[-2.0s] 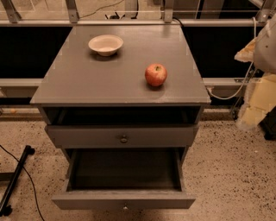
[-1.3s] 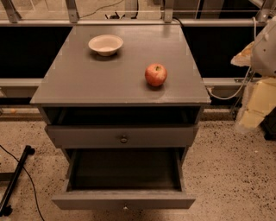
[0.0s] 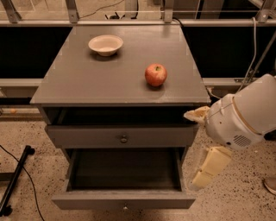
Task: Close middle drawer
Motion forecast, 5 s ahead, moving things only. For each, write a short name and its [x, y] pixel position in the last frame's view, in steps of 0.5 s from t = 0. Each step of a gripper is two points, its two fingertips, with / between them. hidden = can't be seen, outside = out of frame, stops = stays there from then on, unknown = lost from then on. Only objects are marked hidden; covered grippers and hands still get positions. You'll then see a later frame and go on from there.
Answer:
robot gripper: [185, 115]/[193, 188] [173, 120]/[185, 193] [156, 134]/[170, 205] [145, 144]/[160, 214] [140, 146]/[152, 213] [144, 162]/[159, 219] [147, 171]/[160, 219] [148, 175]/[161, 219] [151, 185]/[163, 219] [154, 199]/[163, 219] [153, 210]/[159, 219]

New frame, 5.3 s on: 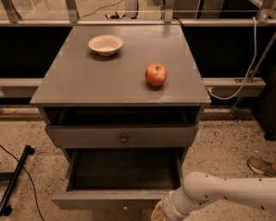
grey wooden drawer with knob: [125, 177] [125, 177] [125, 177] [125, 177] [125, 174] [125, 170] [125, 168] stops
robot gripper: [152, 218]/[156, 219] [152, 219]/[154, 219] [150, 219]/[152, 219] [146, 219]/[148, 219] [141, 216]/[142, 218] [136, 209]/[138, 214] [136, 207]/[138, 212] [137, 210]/[139, 213] [139, 217]/[140, 218] [138, 219]/[140, 219] [134, 214]/[135, 218]

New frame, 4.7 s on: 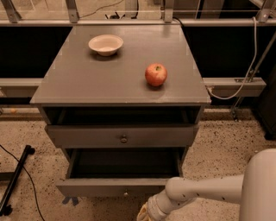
grey wooden drawer with knob: [125, 167] [125, 165] [125, 159] [125, 157] [125, 156] [125, 156] [125, 156] [126, 154] [126, 149] [126, 145] [126, 145]
robot gripper: [137, 219]/[139, 219] [133, 211]/[134, 215] [129, 201]/[131, 205] [131, 198]/[133, 202] [136, 199]/[138, 203] [140, 200]/[142, 205] [140, 199]/[142, 204] [142, 191]/[144, 195] [141, 180]/[142, 185] [137, 176]/[139, 180] [136, 176]/[138, 180]

